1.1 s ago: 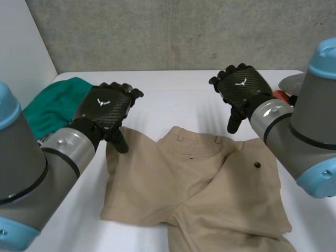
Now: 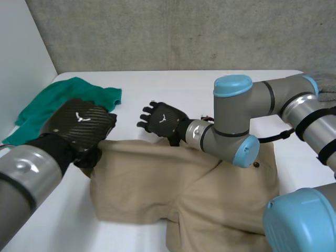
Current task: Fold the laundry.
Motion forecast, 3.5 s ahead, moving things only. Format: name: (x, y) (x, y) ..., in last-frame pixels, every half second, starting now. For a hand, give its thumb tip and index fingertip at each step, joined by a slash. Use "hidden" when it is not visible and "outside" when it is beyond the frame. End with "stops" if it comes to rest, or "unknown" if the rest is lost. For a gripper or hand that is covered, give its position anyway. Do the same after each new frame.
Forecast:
tan shorts: (191, 194) (177, 153) (148, 38) (172, 118) (172, 121) (174, 127) (188, 158) (190, 138)
left robot hand: (94, 163)/(104, 142) (84, 123)/(89, 109) outside (110, 156)/(124, 128) (109, 152)/(122, 121) (114, 163)/(122, 150) (98, 198)/(120, 182) (127, 104)/(138, 92)
right robot hand: (175, 149)/(138, 125) (165, 150)/(152, 141) outside (224, 152)/(211, 129) (230, 151)/(217, 121) (233, 163)/(222, 149) (266, 195)/(248, 182) (255, 131)/(243, 118)

